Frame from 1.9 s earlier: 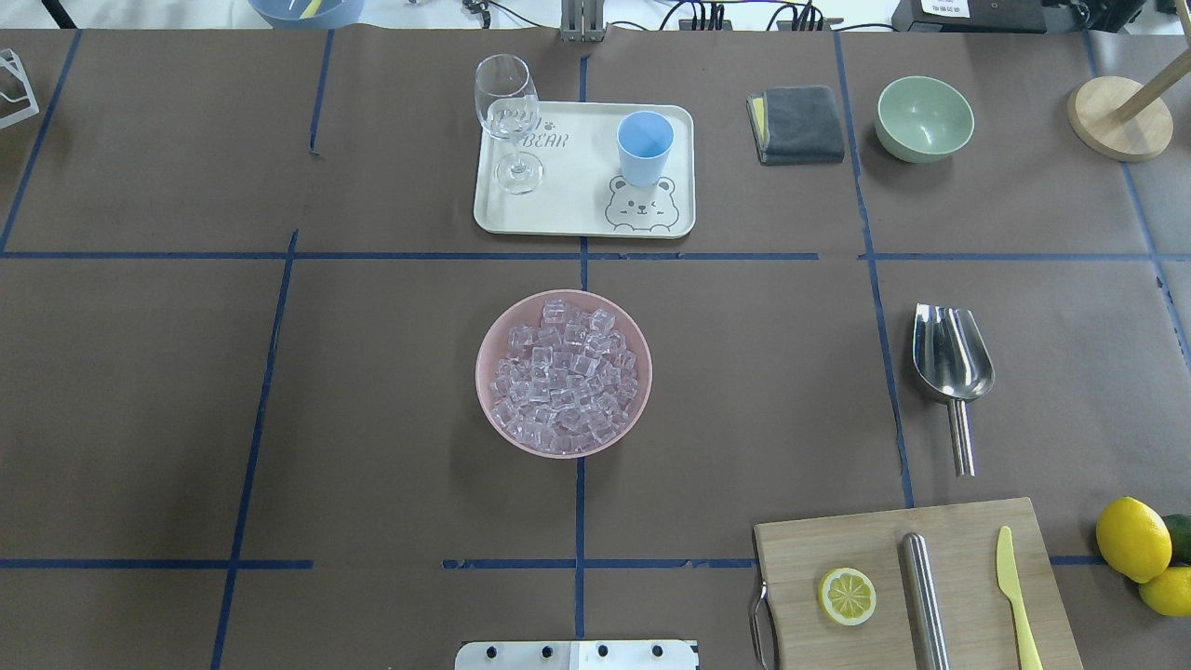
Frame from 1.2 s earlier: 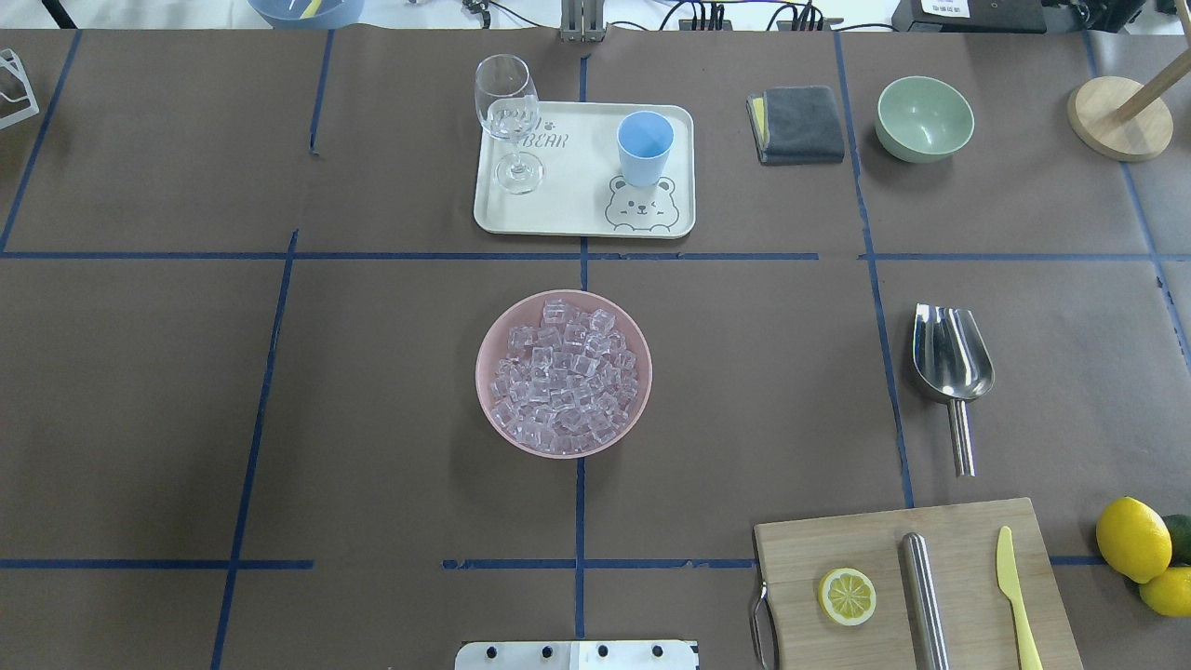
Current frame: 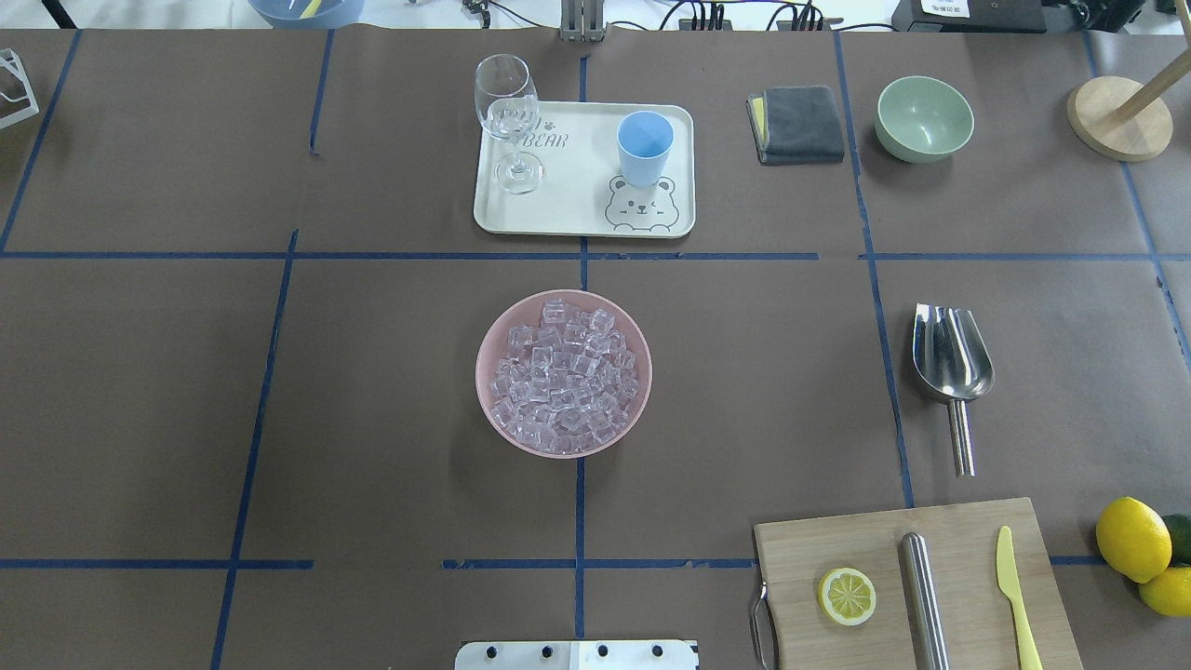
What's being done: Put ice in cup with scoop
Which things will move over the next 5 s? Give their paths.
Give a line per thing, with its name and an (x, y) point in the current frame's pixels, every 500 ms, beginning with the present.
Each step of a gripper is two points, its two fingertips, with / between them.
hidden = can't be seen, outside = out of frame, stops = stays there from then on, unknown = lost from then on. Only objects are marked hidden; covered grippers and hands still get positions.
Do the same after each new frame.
robot's left gripper: outside (11, 120)/(53, 171) (240, 208)/(253, 270) (380, 290)/(377, 355) (447, 324)/(443, 389) (463, 333)/(458, 398) stops
robot's right gripper: outside outside outside outside outside (1117, 289)/outside (989, 359)/(1065, 363) (943, 419)/(1017, 433) (925, 449)/(993, 461) (926, 456)/(977, 462) (936, 442)/(983, 446)

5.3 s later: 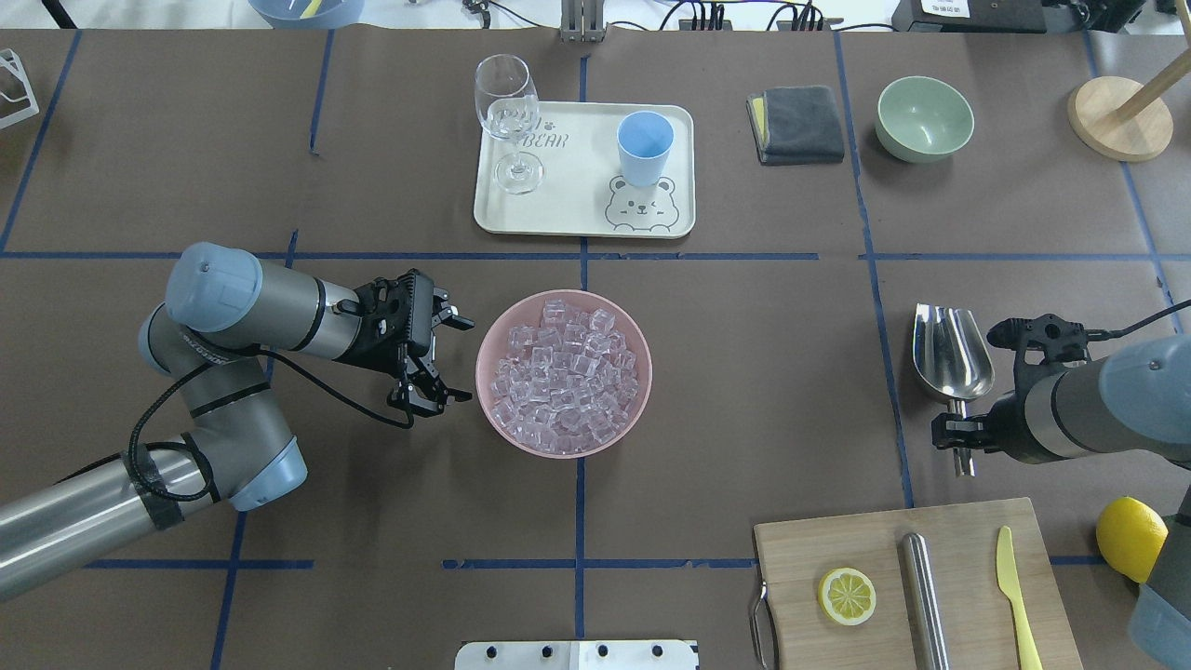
metal scoop: (955, 376) (955, 376) (955, 376) (955, 376) (953, 378) (943, 382) (921, 367) (889, 359) (843, 357) (752, 374) (705, 395)
robot's left gripper: (470, 331)/(468, 396) (471, 331)/(468, 396) (474, 331)/(471, 396) (486, 341)/(483, 406) (491, 348)/(487, 414) (491, 350)/(487, 415) stops
robot's right gripper: (939, 441)/(983, 444) (942, 442)/(982, 445) (943, 442)/(978, 445) (943, 442)/(978, 445) (947, 443)/(973, 445) (940, 449)/(956, 451) (923, 436)/(939, 435) (925, 419)/(940, 412) (889, 432)/(903, 422) (810, 446)/(824, 433) (777, 461)/(790, 445)

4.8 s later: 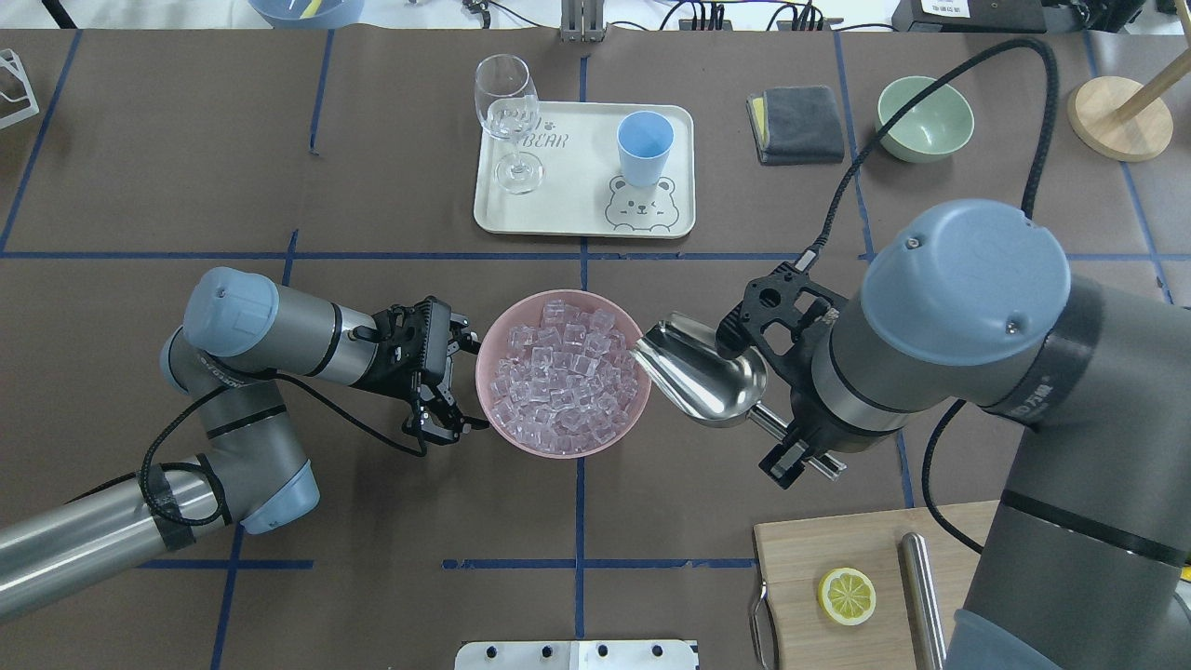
metal scoop: (722, 385) (688, 406) (663, 415) (651, 414) (642, 413) hidden hidden hidden (573, 393) stops
robot's right gripper: (788, 455)/(802, 440) (761, 460)/(774, 443) (738, 459)/(751, 441) (722, 476)/(734, 458) (707, 472)/(719, 453) (692, 465)/(703, 447) (670, 457)/(680, 440) (652, 450)/(662, 433) stops

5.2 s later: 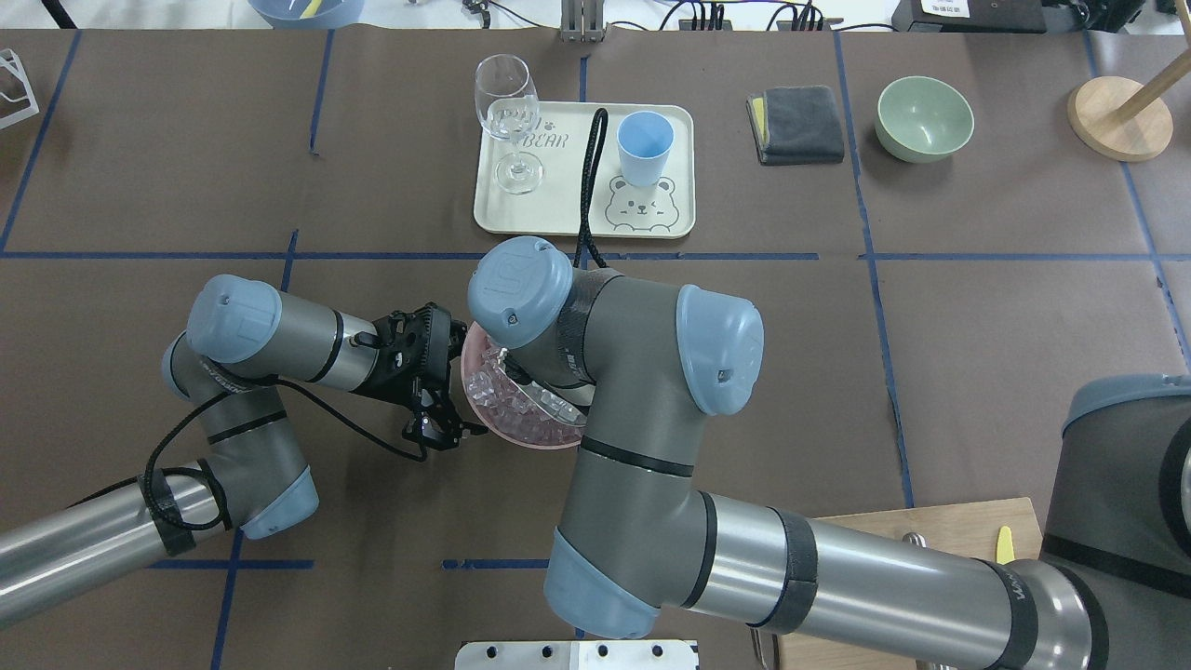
metal scoop: (584, 398) (617, 360) (651, 321) (675, 246) hidden hidden hidden hidden hidden (745, 125) (748, 122)
clear ice cubes: (549, 378) (584, 337) (618, 295) (637, 227) hidden hidden hidden hidden hidden hidden (640, 134)
robot's right gripper: (655, 443)/(664, 428) (674, 425)/(684, 409) (724, 363)/(735, 347) (763, 320)/(775, 305) (772, 227)/(784, 213) (795, 200)/(806, 187) (817, 185)/(827, 172) (819, 163)/(829, 150) (831, 153)/(842, 138) (840, 152)/(850, 137) (845, 148)/(855, 133)

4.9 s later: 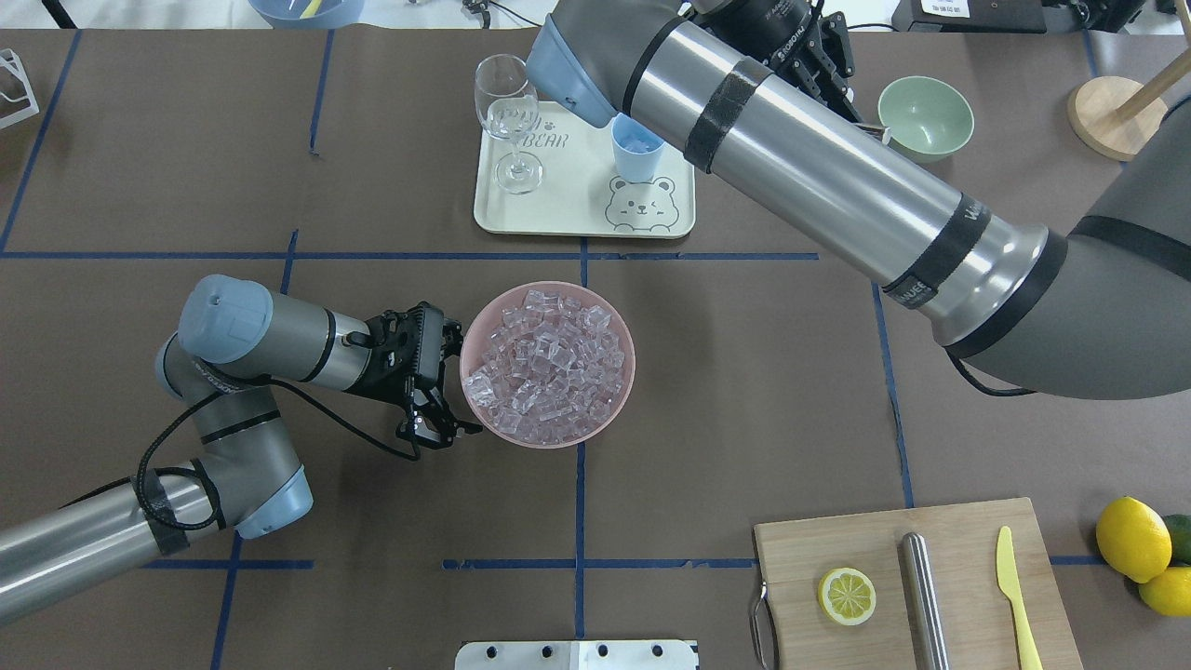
metal scoop: (748, 123) (750, 118) (750, 115) hidden (810, 52) (887, 107) (1001, 187) (1032, 278) (1015, 342) (977, 373) (957, 376)
robot's right gripper: (844, 149)/(854, 135) (848, 144)/(858, 129) (848, 140)/(858, 125) (844, 137)/(854, 122) (857, 103)/(872, 90) (912, 134)/(933, 124) (1036, 280)/(1059, 275) (1065, 375)/(1086, 374) (1020, 439)/(1040, 438) (979, 454)/(997, 454) (951, 455)/(968, 456)

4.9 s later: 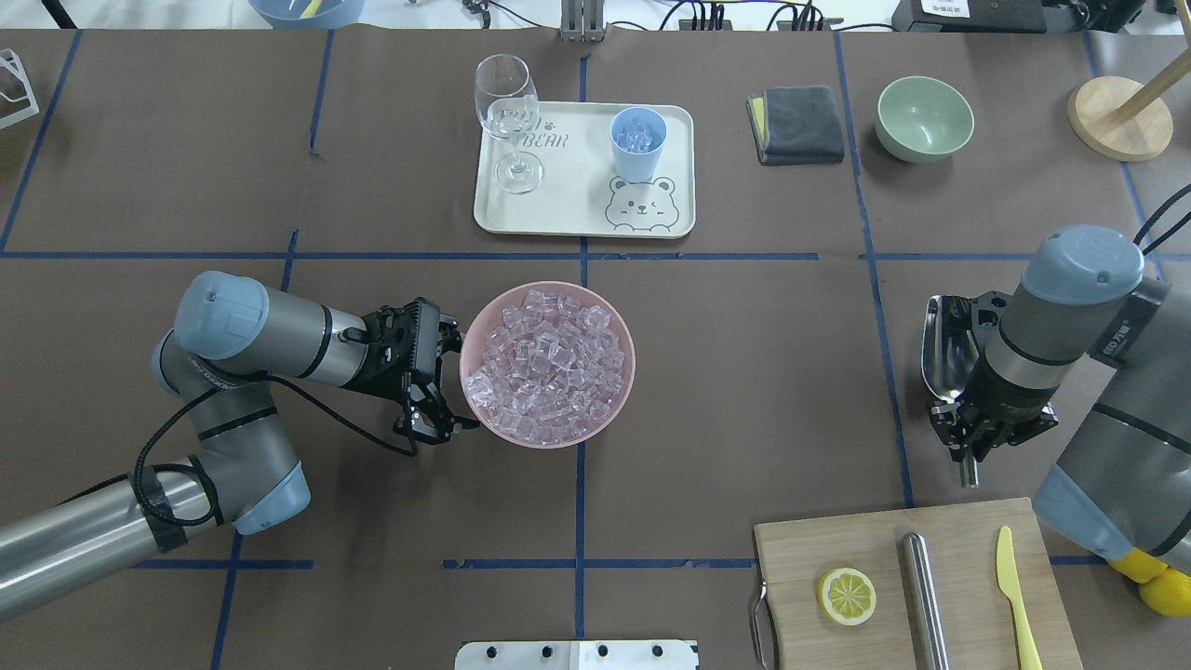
robot's left gripper: (480, 358)/(476, 423) (480, 359)/(476, 424) (479, 357)/(475, 422) (450, 337)/(448, 401) (385, 294)/(388, 356) (266, 233)/(280, 291) (28, 155)/(68, 199) outside outside outside outside
robot's right gripper: (954, 456)/(972, 456) (924, 447)/(979, 450) (922, 394)/(998, 398) (1004, 321)/(1082, 318) outside outside outside stops

